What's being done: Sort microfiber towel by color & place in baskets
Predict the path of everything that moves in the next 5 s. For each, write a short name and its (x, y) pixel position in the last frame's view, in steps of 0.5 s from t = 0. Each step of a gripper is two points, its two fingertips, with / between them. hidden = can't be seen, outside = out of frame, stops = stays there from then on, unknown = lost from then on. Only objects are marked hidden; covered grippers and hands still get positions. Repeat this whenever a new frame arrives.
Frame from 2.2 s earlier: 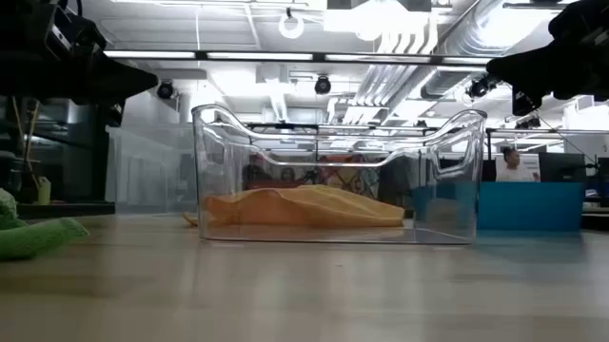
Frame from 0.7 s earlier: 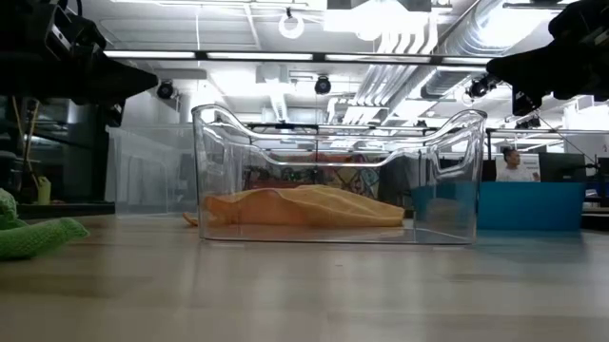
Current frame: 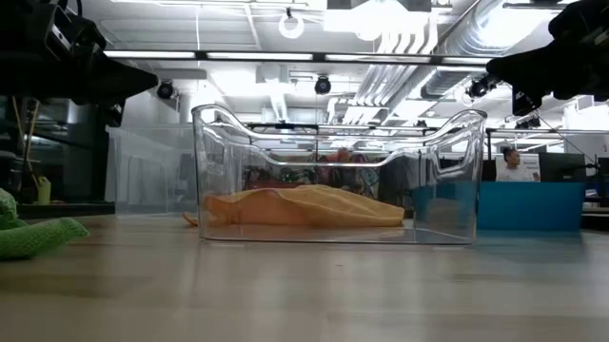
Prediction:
orange towel 1: (300, 207) (300, 207) (300, 207) (300, 207) (300, 207) (300, 207) (300, 207) (305, 194) (282, 165) (252, 133) (218, 114)
robot's left gripper: (158, 84)/(158, 83) (158, 84)/(158, 83) (159, 75)/(159, 75) outside (312, 43)/(314, 40) (319, 141)/(328, 135) (306, 192)/(311, 195) (312, 174)/(312, 174) outside (207, 19)/(207, 19) (226, 49)/(226, 49)

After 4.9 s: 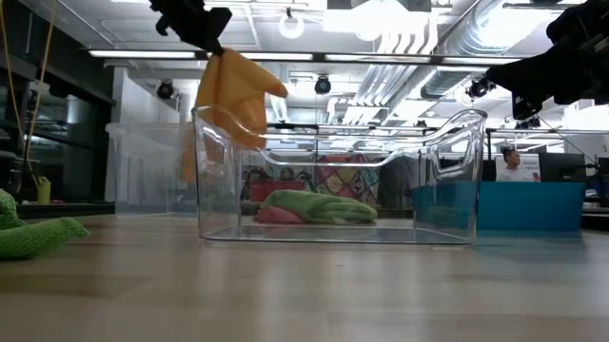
orange towel 1: (227, 107) (179, 141) (174, 159) (179, 172) (184, 185) stops
orange towel 2: hidden hidden hidden hidden hidden hidden hidden hidden hidden (97, 78) (192, 69)
robot's left gripper: (222, 53)/(222, 53) (187, 71)/(187, 71) (201, 114)/(201, 114) (200, 101)/(208, 95) (236, 10)/outside (97, 63)/(65, 19) outside outside outside outside (218, 17)/(218, 17)

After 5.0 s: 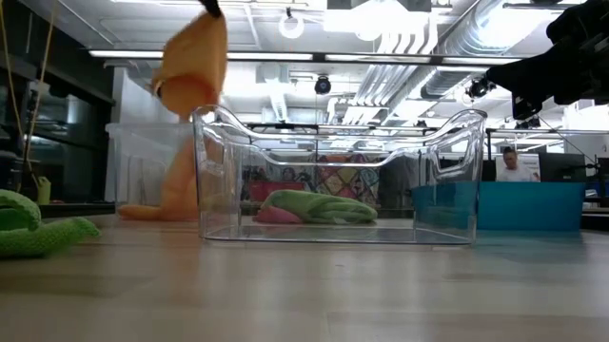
orange towel 1: (186, 188) (184, 192) (182, 197) (180, 201) (179, 205) stops
orange towel 2: (192, 69) (210, 121) (173, 146) (180, 165) (176, 177) stops
robot's left gripper: (218, 17)/(218, 17) (207, 100)/(207, 100) (174, 112)/(174, 112) (201, 154)/(201, 154) (186, 201)/(186, 201) (192, 185)/(190, 185) (214, 112)/(216, 108) (273, 13)/outside outside outside outside
robot's right gripper: (487, 76)/(487, 76) (487, 76)/(487, 76) (487, 77)/(487, 77) (487, 77)/(487, 77) (487, 77)/(487, 77) (487, 77)/(487, 77) (487, 77)/(487, 77) (486, 77)/(486, 77) (497, 13)/(497, 13) outside (604, 114)/outside

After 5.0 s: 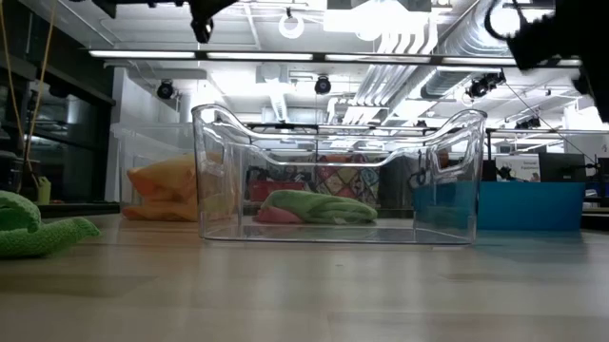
orange towel 3: hidden hidden hidden (579, 116) (518, 87) (458, 58) (326, 71) (246, 68) (261, 57) (269, 52) (238, 56)
robot's right gripper: (604, 114)/outside outside outside (583, 23)/(582, 23) outside outside outside outside outside outside outside

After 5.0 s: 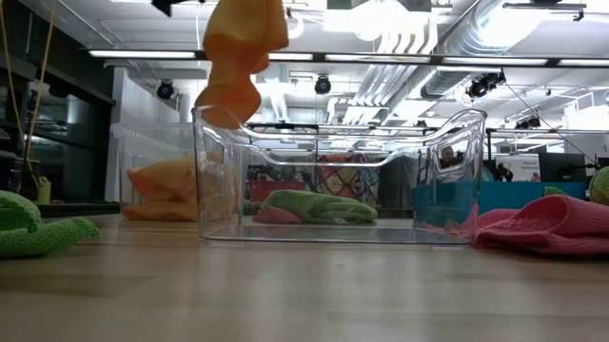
orange towel 3: (240, 57) (210, 46) (216, 70) (199, 99) (182, 128) (178, 150) (181, 171) (181, 164) (181, 157) stops
green towel 1: (320, 207) (320, 207) (320, 207) (320, 207) (320, 207) (320, 207) (320, 207) (320, 207) (320, 207) (320, 208) (308, 166)
pink towel 1: (288, 215) (288, 215) (288, 215) (288, 215) (288, 215) (288, 215) (288, 215) (288, 215) (288, 215) (288, 215) (288, 198)
robot's left gripper: outside outside (226, 20)/(226, 20) (220, 68)/(220, 68) (206, 119)/(206, 119) (185, 163)/(185, 163) (171, 212)/(170, 212) (181, 172)/(175, 171) (227, 103)/(238, 93) (263, 15)/outside outside
robot's right gripper: outside outside (439, 47)/(450, 64) (428, 29)/(440, 52) (426, 28)/(439, 51) (427, 28)/(438, 50) (427, 22)/(438, 49) (429, 17)/(438, 46) (410, 68)/(419, 89) (327, 169)/(349, 179) (320, 201)/(327, 201)

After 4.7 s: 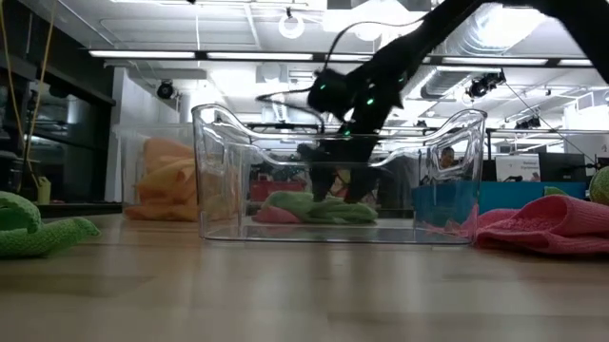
green towel 1: (320, 208) (297, 129) (301, 128) (304, 127) (314, 126) (348, 127) (432, 118) (477, 143) (477, 169) (480, 177) (483, 184)
pink towel 1: (288, 215) (288, 183) (293, 184) (298, 184) (304, 186) (317, 196) (322, 201) stops
robot's right gripper: (316, 205)/(341, 210) (309, 115)/(313, 116) (326, 71)/(326, 71) (326, 84)/(327, 86) (322, 126)/(329, 131) (338, 107)/(339, 107) (447, 76)/(447, 76) (484, 110)/(484, 110) (470, 165)/(470, 165) (479, 169)/(485, 171) (483, 152)/(505, 155)

